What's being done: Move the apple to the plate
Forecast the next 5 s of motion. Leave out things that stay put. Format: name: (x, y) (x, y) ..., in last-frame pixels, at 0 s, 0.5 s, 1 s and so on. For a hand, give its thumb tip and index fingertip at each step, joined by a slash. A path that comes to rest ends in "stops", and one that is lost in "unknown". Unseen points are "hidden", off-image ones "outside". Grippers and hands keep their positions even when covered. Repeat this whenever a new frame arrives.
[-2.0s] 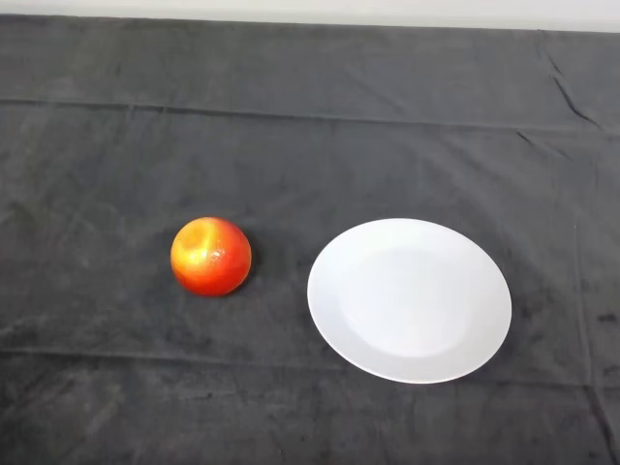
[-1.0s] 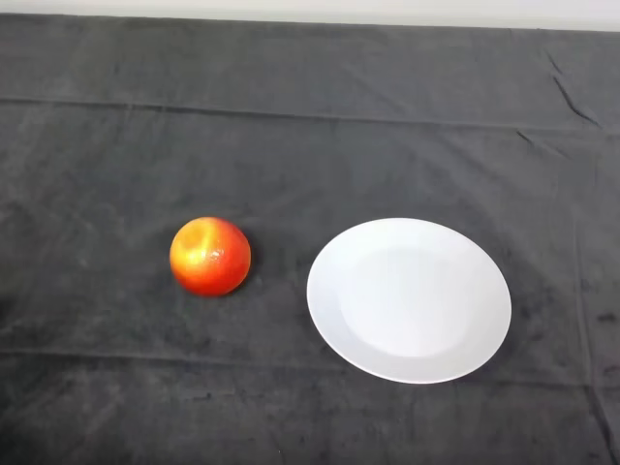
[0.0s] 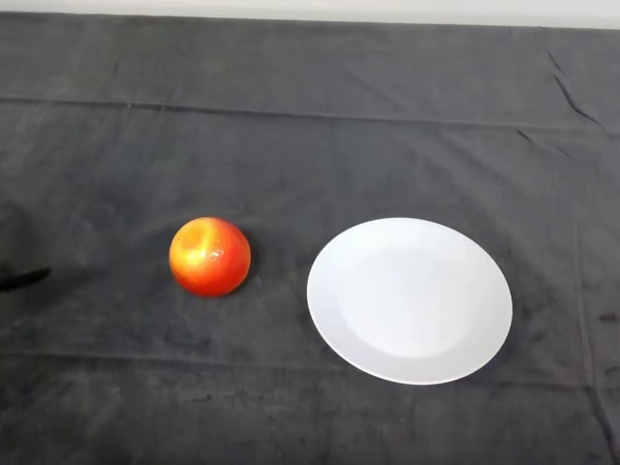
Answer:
red and yellow apple: (209, 257) (206, 259) (206, 259) (206, 259) (206, 259) (208, 254) (275, 215) (339, 247) (398, 298) (411, 301) (419, 286)
black robot hand: (49, 271)/(0, 102) (137, 278)/(7, 97) (190, 336)/(109, 148) (224, 351)/(158, 181) (237, 334)/(173, 167) (236, 297)/(222, 207) (298, 266)/(292, 163) (352, 300)/(366, 196) (403, 354)/(434, 251) (410, 357)/(450, 257) (396, 369)/(428, 197)

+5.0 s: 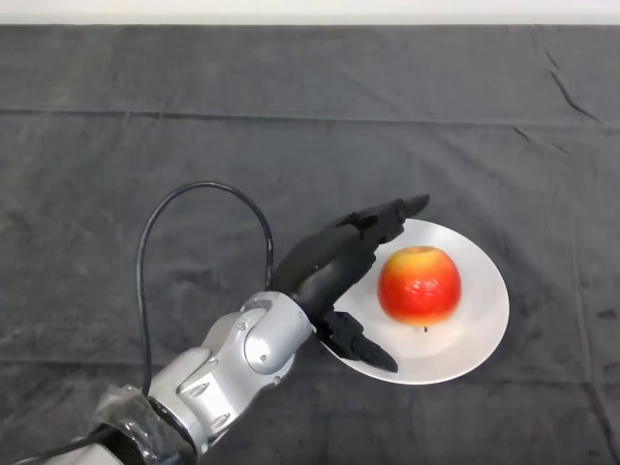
red and yellow apple: (419, 286) (430, 296) (414, 306) (438, 298) (414, 309) (437, 298) (428, 298) (431, 298) stops
black robot hand: (396, 369)/(428, 197) (306, 298)/(307, 91) (232, 191)/(124, 0) (105, 158)/(0, 0) outside outside outside outside outside outside outside

